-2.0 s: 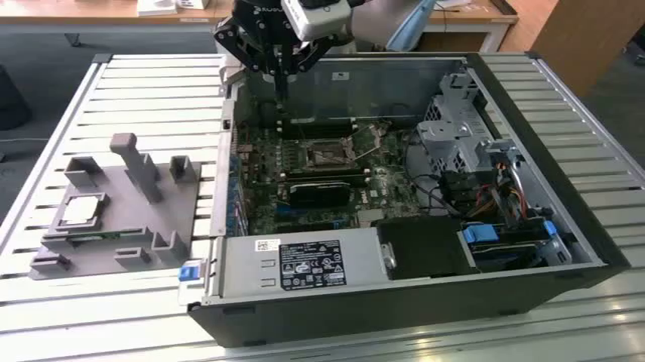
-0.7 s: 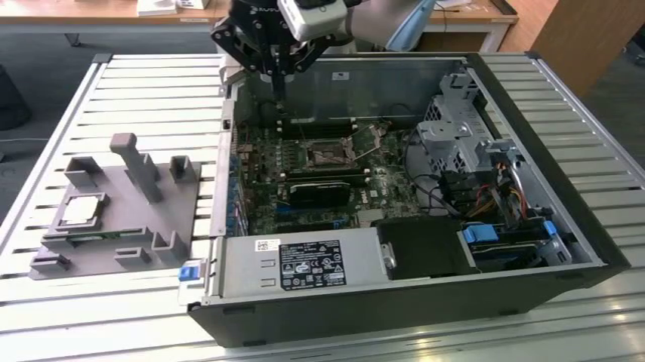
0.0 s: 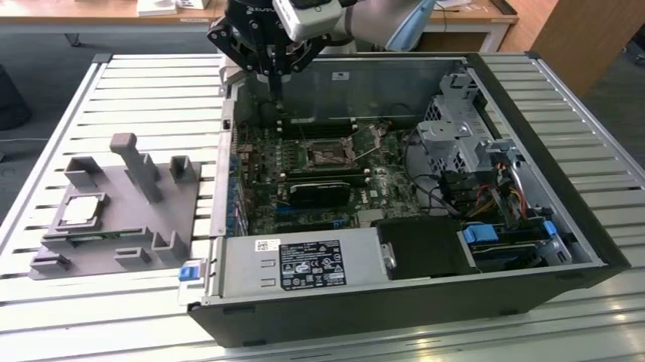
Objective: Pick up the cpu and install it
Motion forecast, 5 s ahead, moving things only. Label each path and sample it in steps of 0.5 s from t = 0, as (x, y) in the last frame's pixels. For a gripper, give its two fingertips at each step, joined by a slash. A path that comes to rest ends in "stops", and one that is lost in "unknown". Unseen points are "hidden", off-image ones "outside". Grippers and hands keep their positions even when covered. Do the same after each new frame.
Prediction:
gripper: (279, 105)/(279, 105) (277, 105)/(276, 105) (275, 105)/(274, 105) (273, 105)/(272, 105) (271, 105)/(270, 105) (269, 105)/(269, 105) (267, 105)/(267, 105) (266, 105)/(265, 105) stops

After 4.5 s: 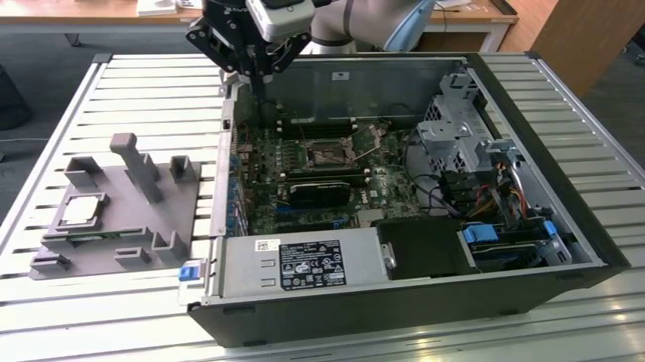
gripper: (263, 105)/(262, 105) (261, 106)/(261, 106) (260, 106)/(259, 106) (258, 106)/(258, 106) (257, 106)/(256, 106) (255, 106)/(255, 106) (253, 106)/(253, 106) (252, 106)/(251, 106) (250, 106)/(249, 106) (247, 106)/(247, 106) (243, 106)/(242, 106)

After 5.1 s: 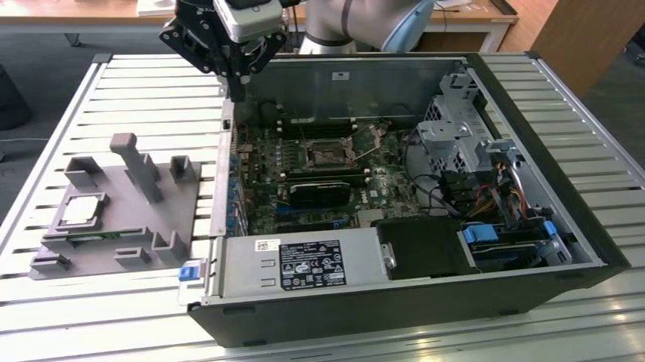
gripper: (242, 106)/(242, 106) (239, 107)/(238, 107) (236, 107)/(235, 107) (233, 107)/(232, 107) (230, 107)/(230, 107) (228, 107)/(227, 107) (225, 107)/(224, 107) (222, 107)/(222, 107) (219, 108)/(219, 108) stops

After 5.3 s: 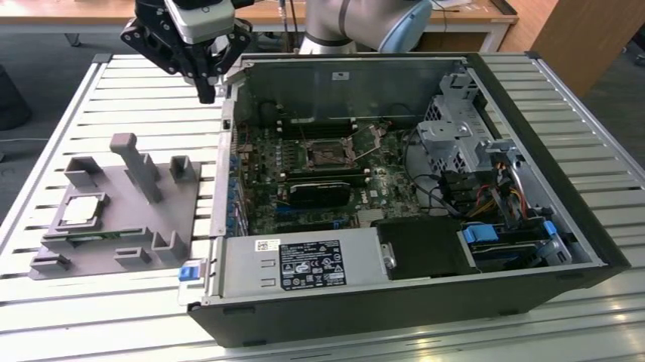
gripper: (213, 108)/(212, 108) (210, 108)/(210, 108) (208, 108)/(207, 108) (205, 108)/(204, 108) (202, 108)/(201, 108) (198, 109)/(198, 109) (195, 109)/(195, 109) (192, 109)/(191, 109) (188, 109)/(188, 109) (185, 110)/(185, 110) (182, 110)/(181, 110)

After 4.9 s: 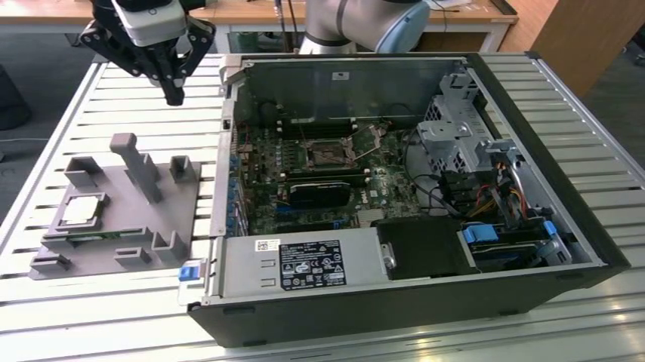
gripper: (182, 110)/(182, 110) (177, 111)/(176, 111) (162, 112)/(162, 112) (147, 111)/(146, 111) (129, 113)/(129, 113) (110, 115)/(110, 115) (91, 117)/(91, 117) (72, 119)/(71, 119) (53, 121)/(52, 121) (36, 122)/(35, 122) (26, 123)/(26, 123)

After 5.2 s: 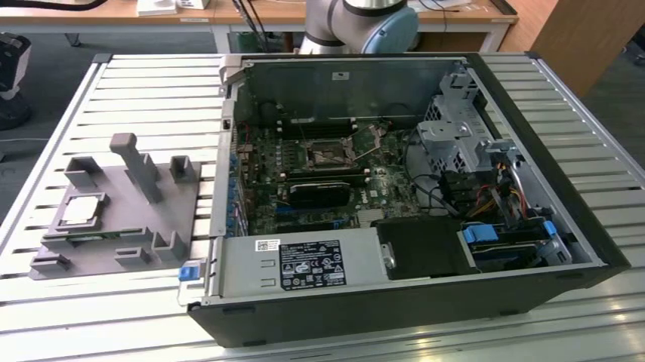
gripper: (24, 123)/(23, 123) (22, 124)/(21, 124) (22, 125)/(22, 125) (23, 126)/(23, 126) (24, 128)/(24, 128) (28, 132)/(23, 132) (42, 138)/(16, 138) (49, 142)/(13, 143) (48, 145)/(11, 145) stops

